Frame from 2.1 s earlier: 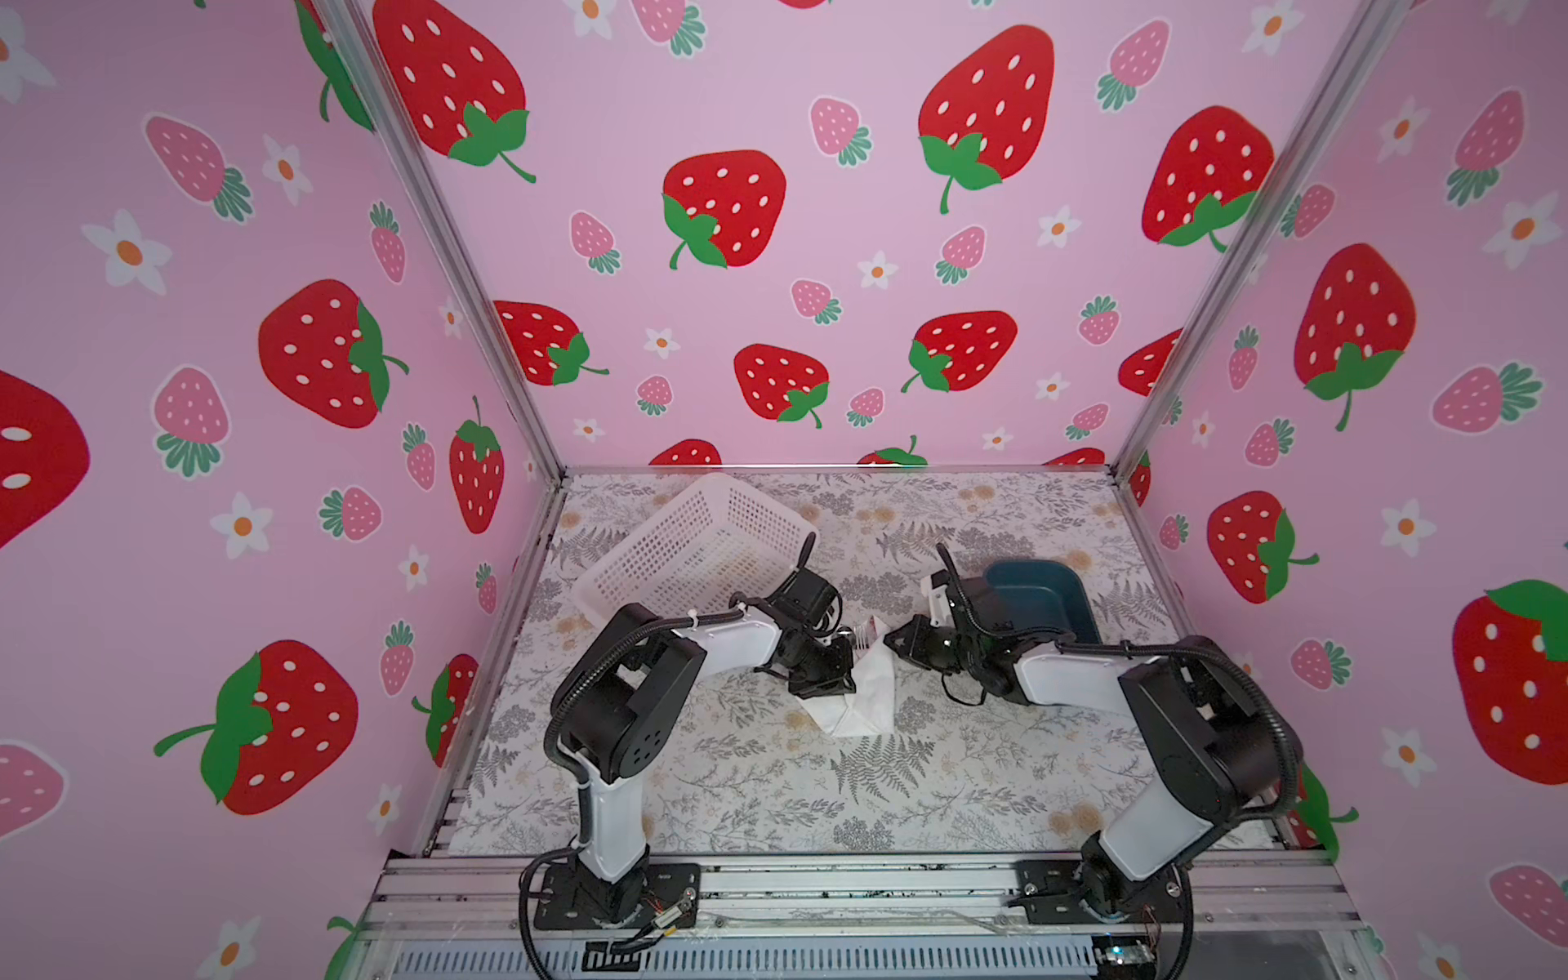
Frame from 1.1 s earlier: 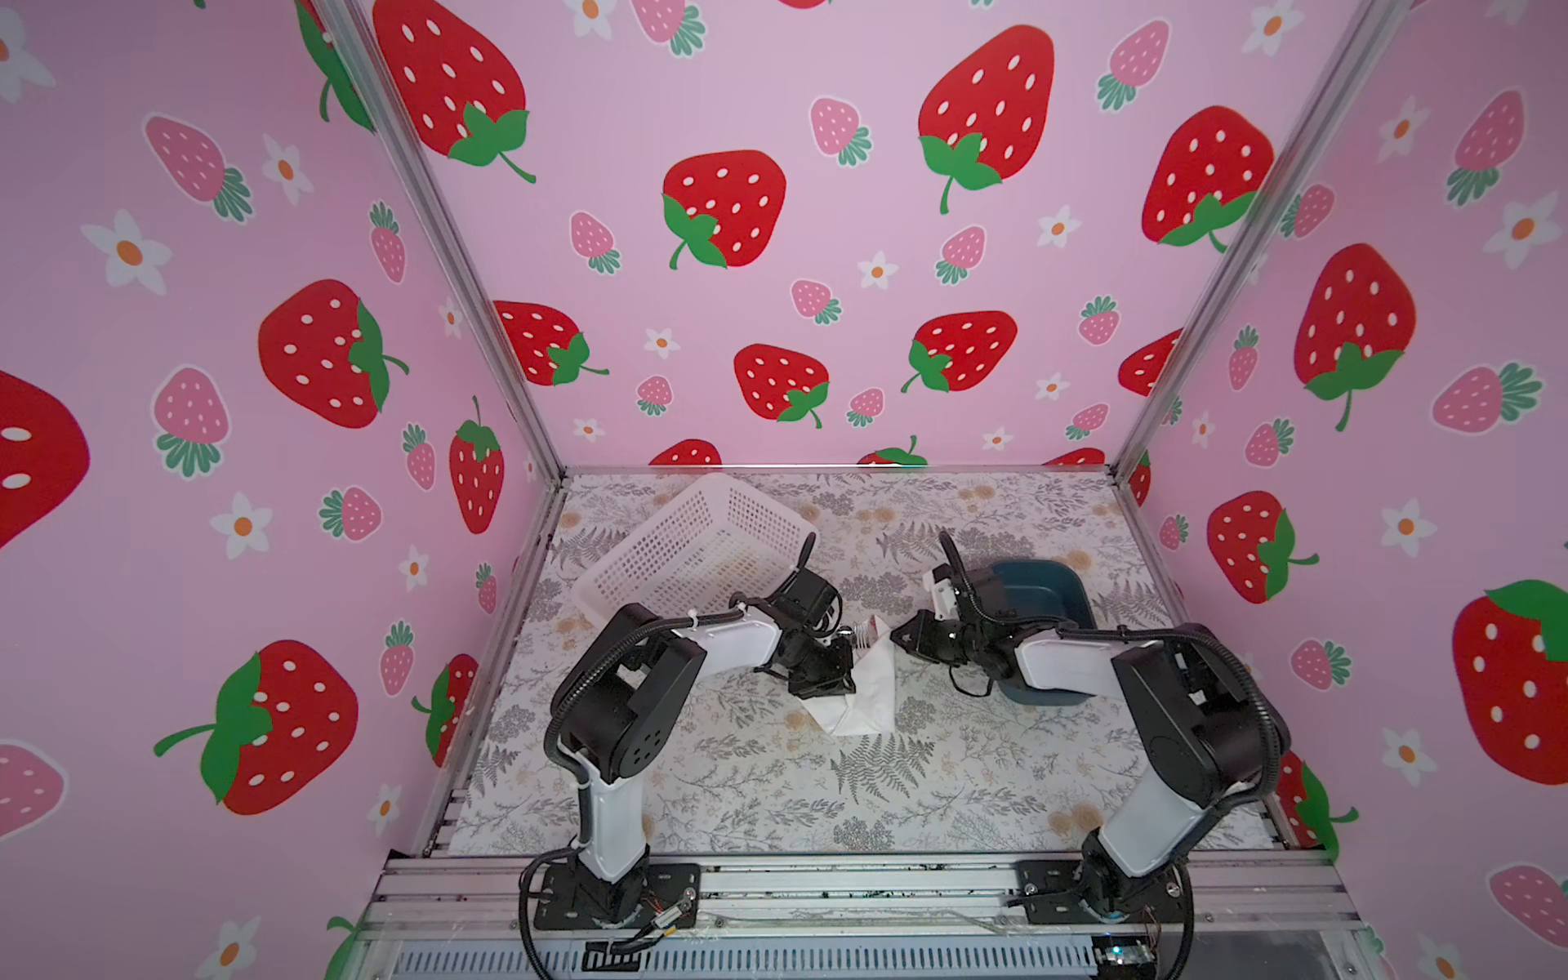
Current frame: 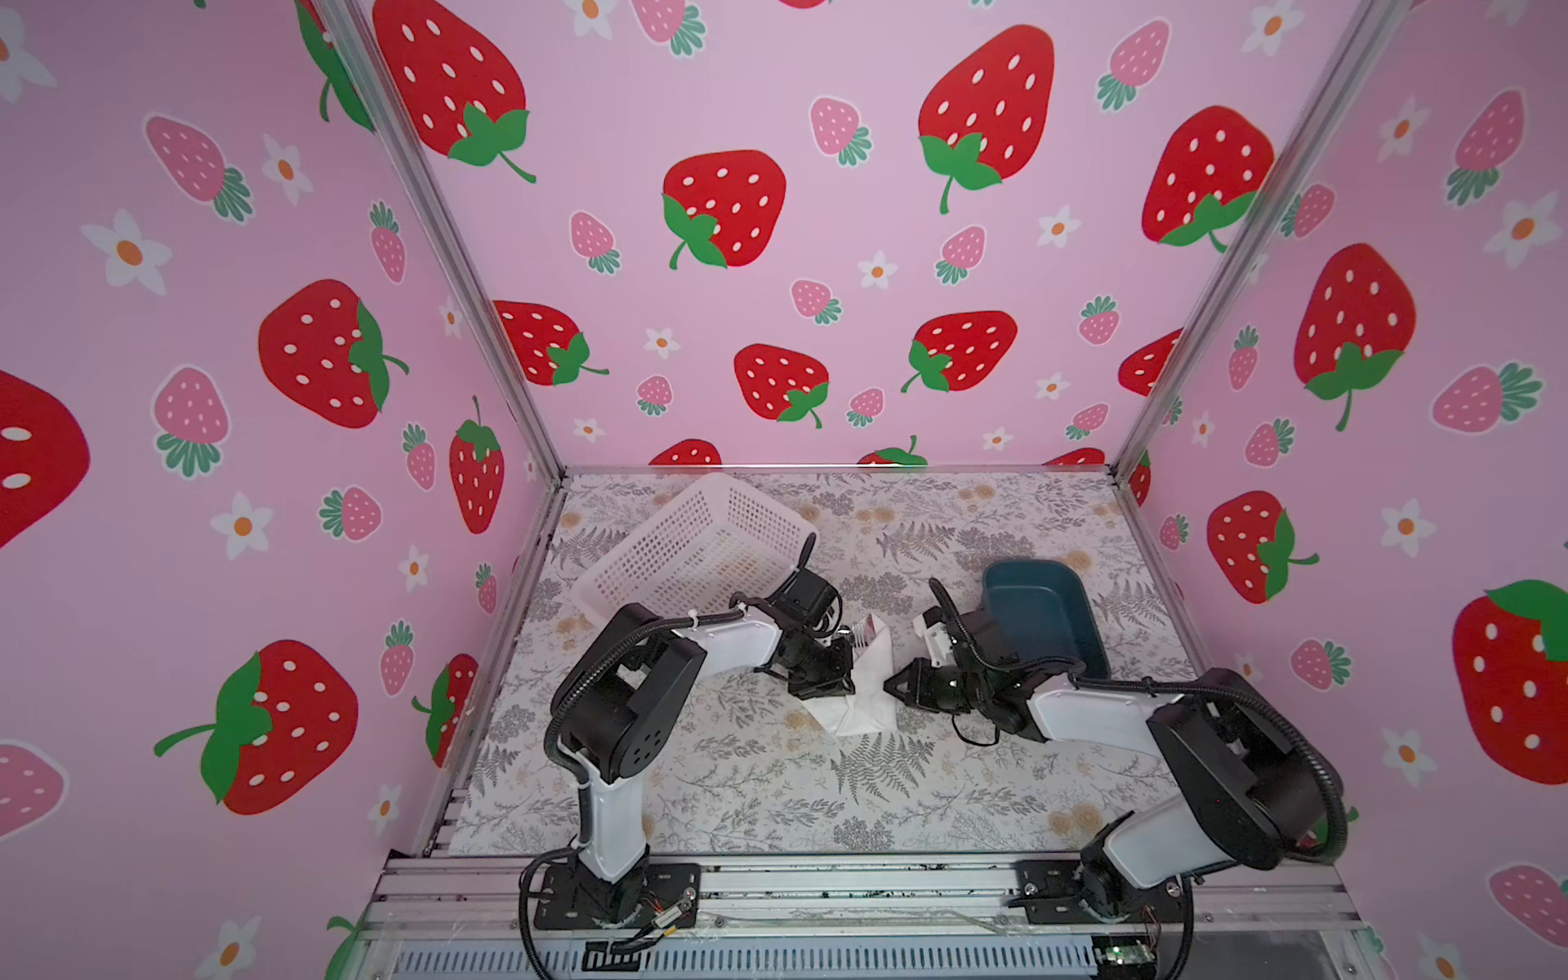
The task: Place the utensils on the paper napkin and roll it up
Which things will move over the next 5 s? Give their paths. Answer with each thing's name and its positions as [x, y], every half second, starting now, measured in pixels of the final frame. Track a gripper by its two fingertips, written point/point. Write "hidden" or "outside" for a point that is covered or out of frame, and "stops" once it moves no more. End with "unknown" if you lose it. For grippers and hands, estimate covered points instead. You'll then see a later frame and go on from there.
robot's left gripper: [853, 691]/[855, 691] [853, 691]/[855, 691] [853, 691]/[855, 691] [853, 691]/[855, 691] [853, 692]/[855, 691] [845, 686]/[863, 681] [795, 695]/[831, 686] [787, 701]/[817, 693] [802, 692]/[822, 686] [809, 686]/[814, 685] [820, 679]/[820, 679]
robot's right gripper: [884, 686]/[887, 687] [884, 698]/[888, 700] [870, 714]/[873, 715] [874, 720]/[877, 721] [861, 714]/[865, 715] stops

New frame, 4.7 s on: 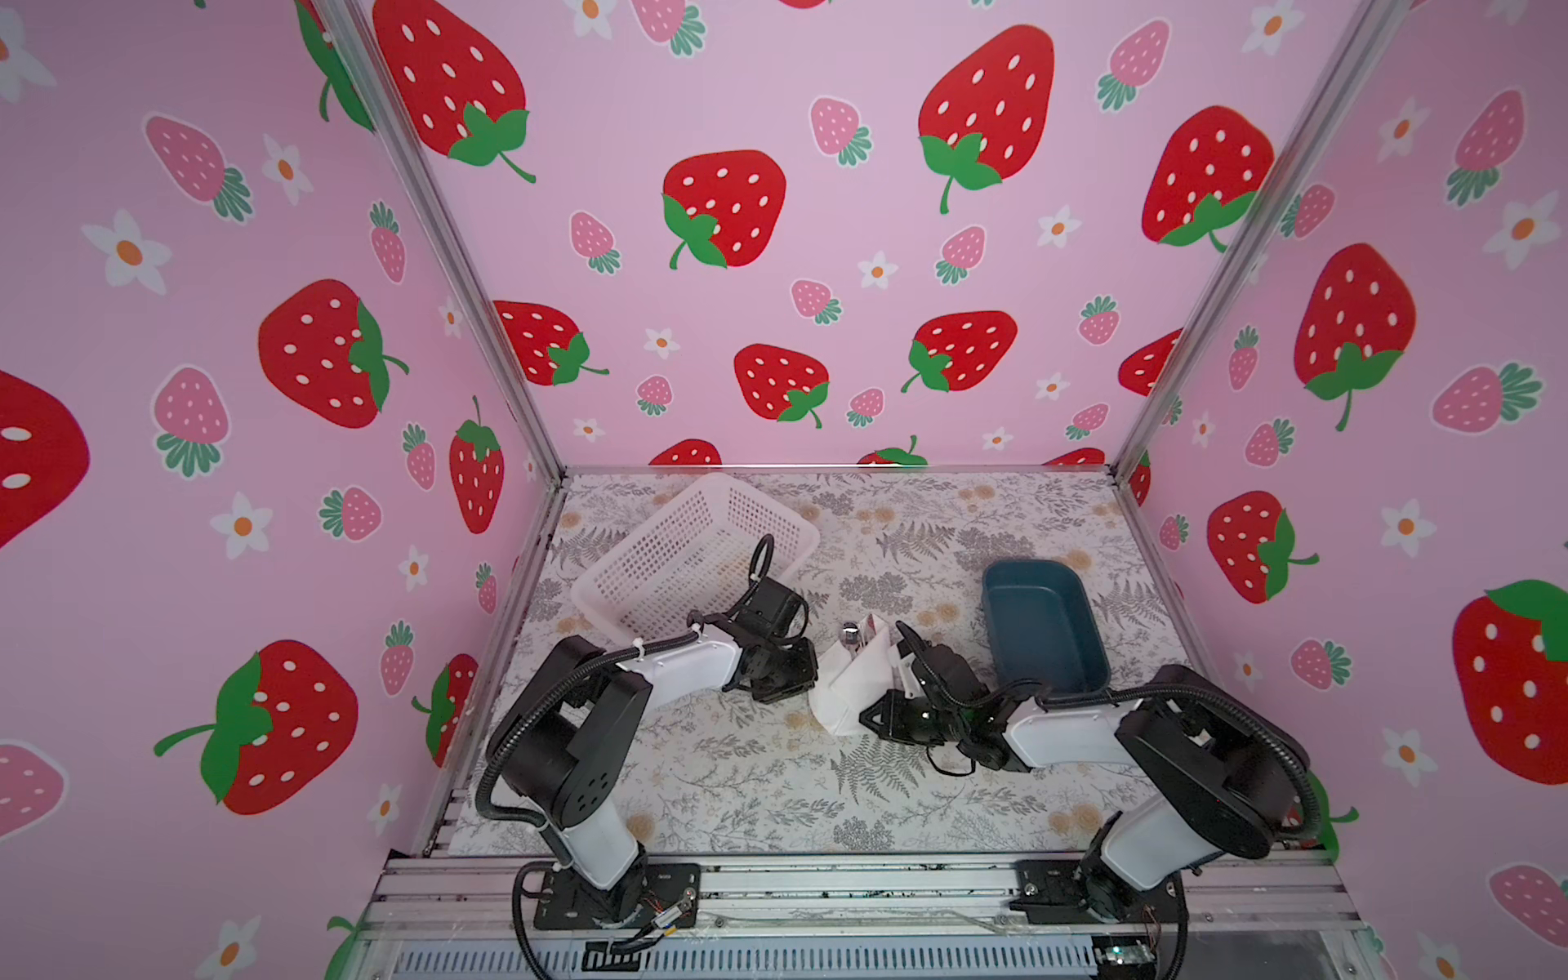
white paper napkin: [855, 686] [860, 684] [865, 681] [867, 681] [870, 681] [875, 679] [879, 679] stops
robot's left gripper: [813, 683]/[813, 683] [824, 681]/[824, 681] [844, 667]/[844, 667] [849, 664]/[849, 664] [856, 660]/[856, 660] [875, 657]/[875, 656] [896, 660]/[896, 660] [905, 659]/[905, 659] stops

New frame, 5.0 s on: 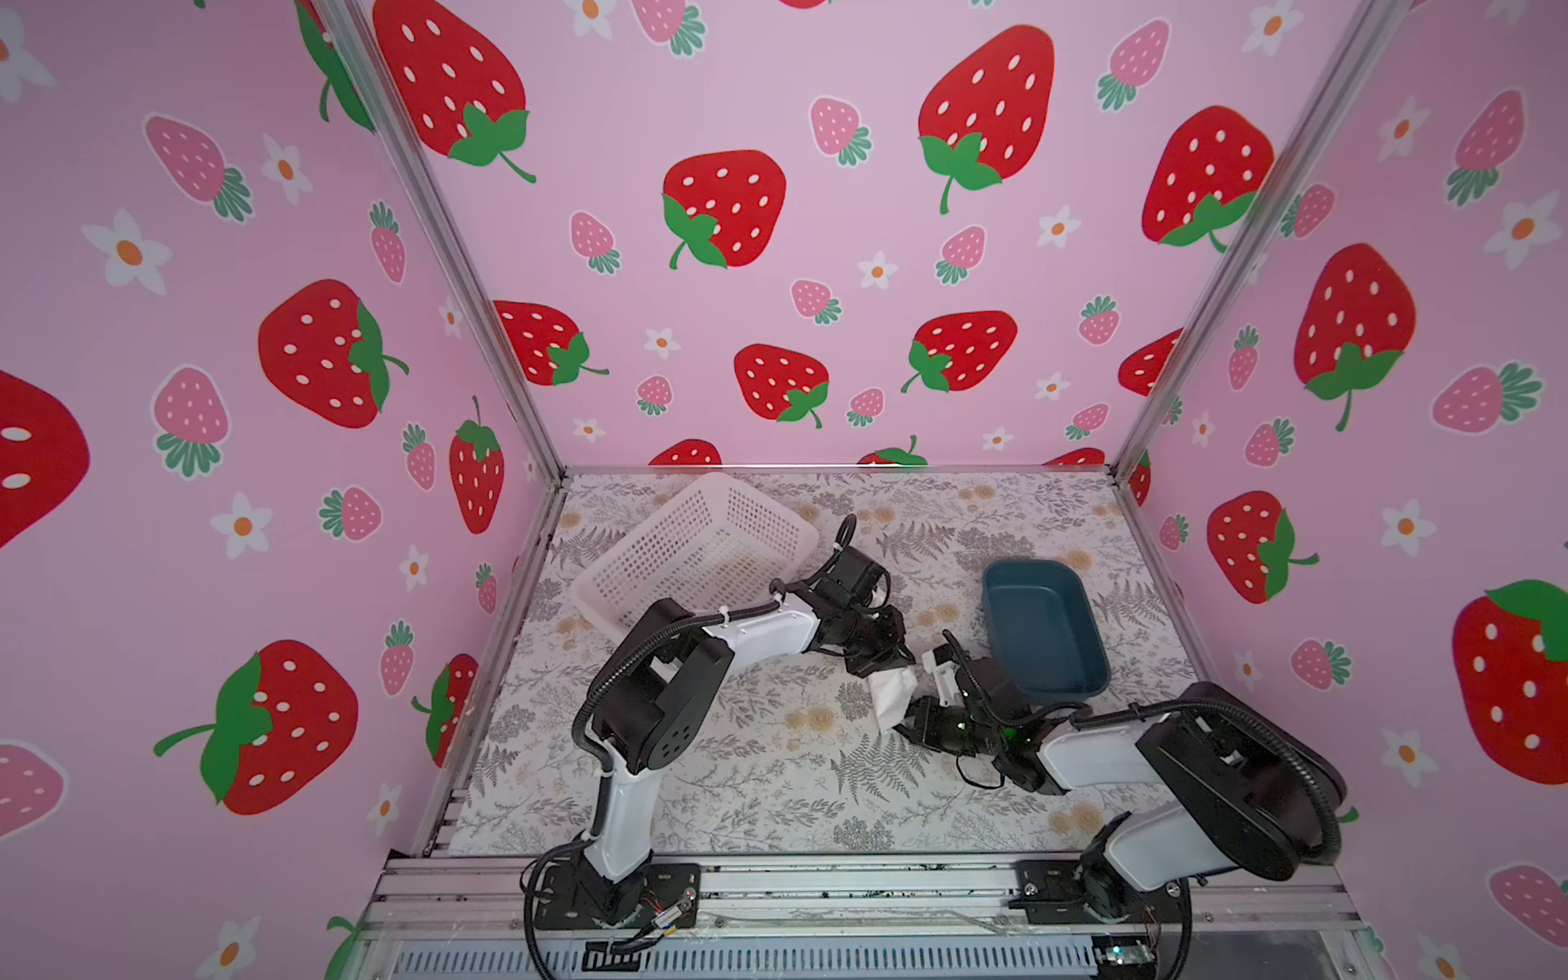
robot's left gripper: [915, 661]/[915, 661] [917, 660]/[917, 660] [917, 660]/[917, 659] [918, 658]/[918, 658] [918, 658]/[918, 658] [916, 661]/[919, 659] [914, 662]/[922, 658] [876, 623]/[890, 615] [880, 652]/[889, 647] [873, 654]/[882, 649] [867, 641]/[873, 638]
robot's right gripper: [889, 719]/[891, 720] [900, 709]/[905, 713] [897, 697]/[923, 711] [882, 692]/[906, 704] stops

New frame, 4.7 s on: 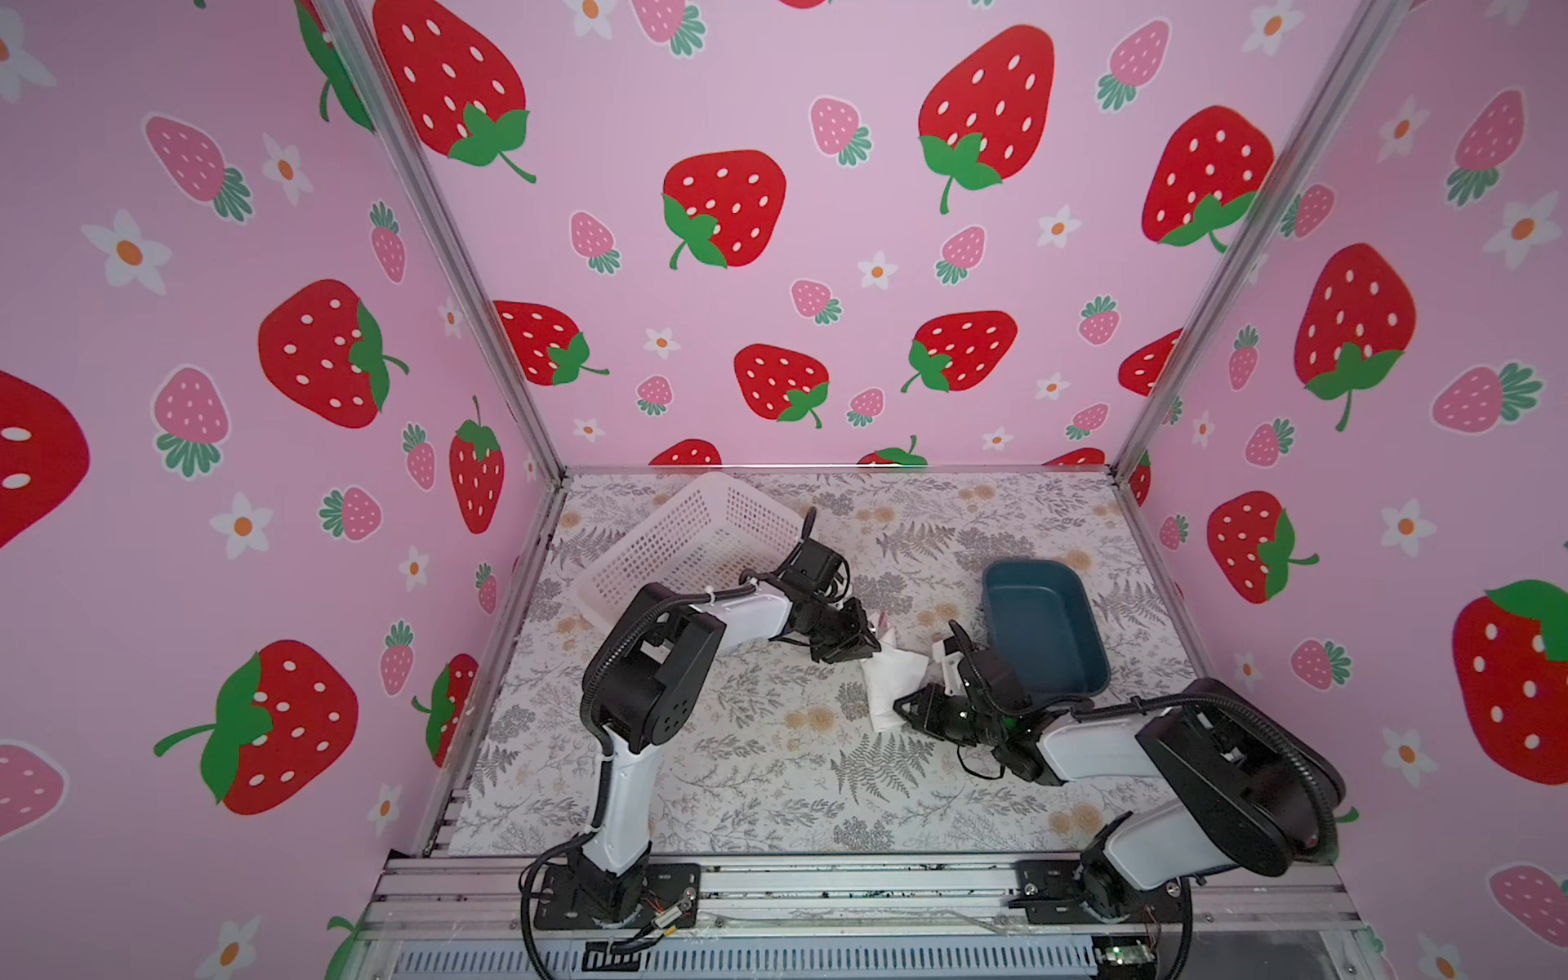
robot's left gripper: [873, 651]/[880, 647] [868, 635]/[873, 632] [865, 637]/[874, 633] [870, 622]/[880, 618] [882, 688]/[888, 686] [880, 700]/[885, 698] [881, 701]/[886, 700] [883, 696]/[890, 694] [891, 708]/[896, 707] stops

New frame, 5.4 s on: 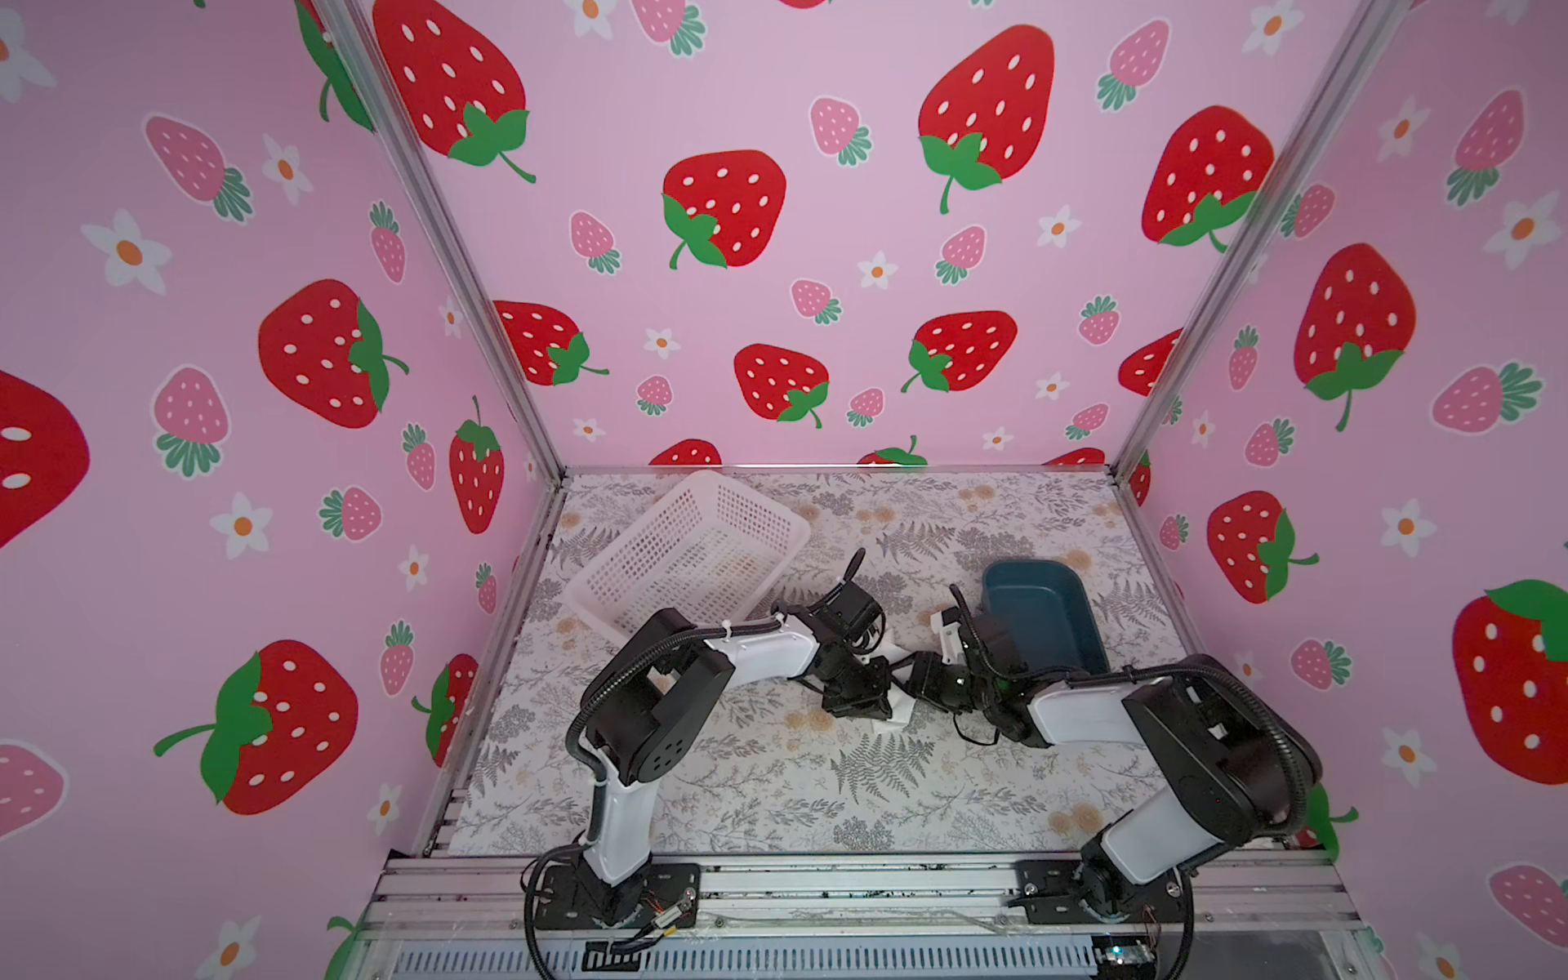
white paper napkin: [894, 681] [894, 681] [889, 681] [889, 681] [888, 681] [887, 681] [887, 681] [889, 679] [893, 679] [899, 668] [907, 644]
metal spoon: hidden hidden hidden hidden hidden hidden hidden [879, 669] [883, 669] [889, 659] [896, 632]
robot's left gripper: [889, 716]/[892, 715] [889, 716]/[892, 715] [884, 691]/[891, 689] [886, 692]/[890, 691] [886, 692]/[890, 691] [887, 693]/[891, 692] [881, 686]/[891, 683] [847, 675]/[870, 669] [832, 671]/[860, 663] [840, 665]/[868, 652] [862, 643]/[888, 627]
robot's right gripper: [887, 671]/[902, 681] [893, 681]/[897, 684] [894, 683]/[898, 686] [893, 683]/[898, 686] [887, 675]/[896, 682] [884, 676]/[889, 679] [887, 679]/[888, 680] [889, 677]/[890, 677] [892, 676]/[893, 677] [897, 672]/[897, 672] [906, 638]/[906, 638]

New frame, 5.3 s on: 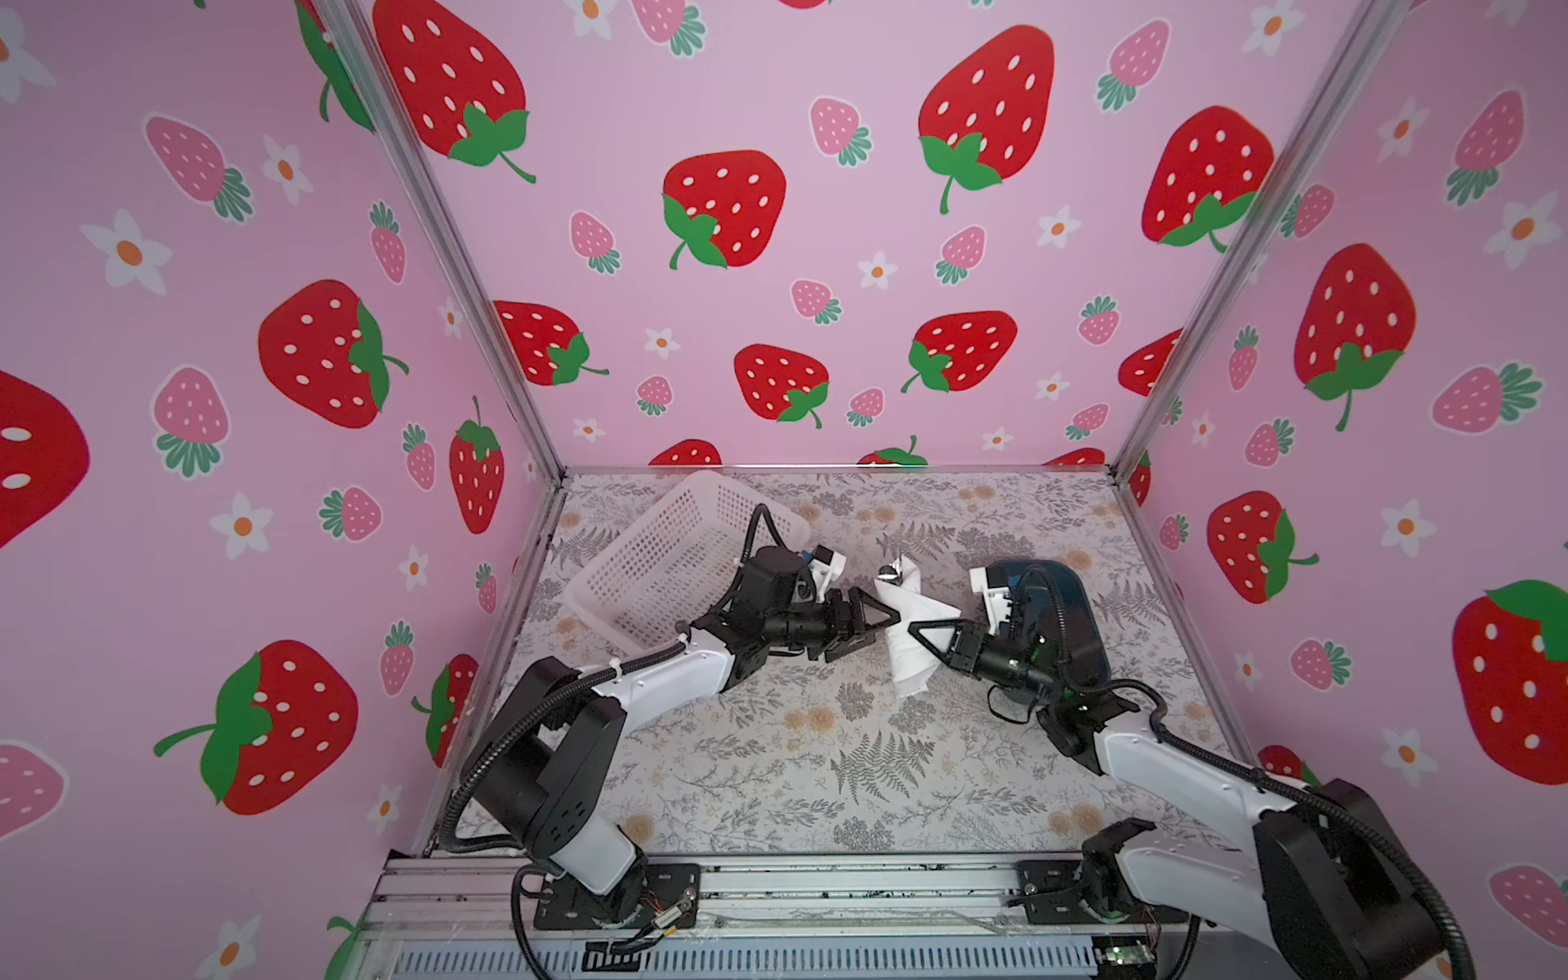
robot's left gripper: [876, 634]/[898, 617] [893, 621]/[908, 604] [903, 612]/[912, 602] [905, 609]/[910, 603] [906, 606]/[909, 603] stops

